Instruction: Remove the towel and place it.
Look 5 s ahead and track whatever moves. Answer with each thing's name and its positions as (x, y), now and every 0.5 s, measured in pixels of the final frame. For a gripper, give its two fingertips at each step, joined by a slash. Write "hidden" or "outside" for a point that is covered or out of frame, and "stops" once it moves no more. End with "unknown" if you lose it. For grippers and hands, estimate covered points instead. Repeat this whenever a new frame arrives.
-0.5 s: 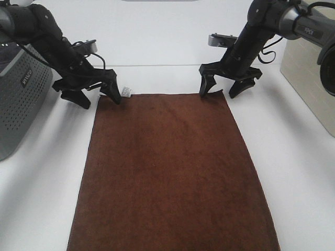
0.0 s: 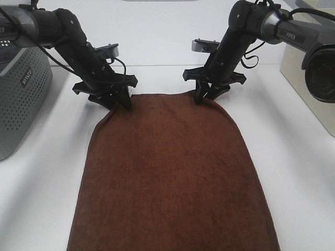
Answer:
brown towel: (170, 180) (172, 174) (174, 168) (174, 161) (174, 161) (174, 162) (174, 163) stops
left gripper: (119, 110)/(129, 108) (119, 94)/(126, 92) (118, 78)/(122, 76) (120, 60)/(125, 57) (127, 61)/(132, 58) (133, 63)/(138, 60) (134, 68)/(138, 66) (135, 72)/(140, 69) (136, 69)/(140, 67) (136, 67)/(140, 63) (136, 66)/(140, 63)
right gripper: (197, 102)/(205, 101) (201, 88)/(207, 87) (204, 73)/(208, 72) (201, 58)/(205, 58) (192, 54)/(195, 56) (184, 52)/(187, 56) (183, 55)/(186, 59) (182, 56)/(185, 60) (189, 54)/(192, 58) (196, 52)/(200, 57) (196, 60)/(199, 64)

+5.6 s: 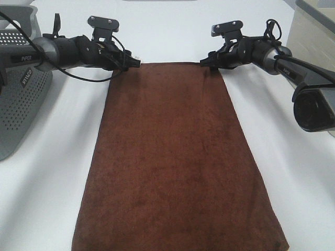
left gripper: (136, 66)/(140, 63) (136, 66)/(140, 63) (98, 35)/(120, 35) (70, 14)/(106, 15) outside outside outside outside outside outside outside
right gripper: (200, 62)/(203, 66) (201, 35)/(210, 43) outside outside outside outside outside outside outside outside outside

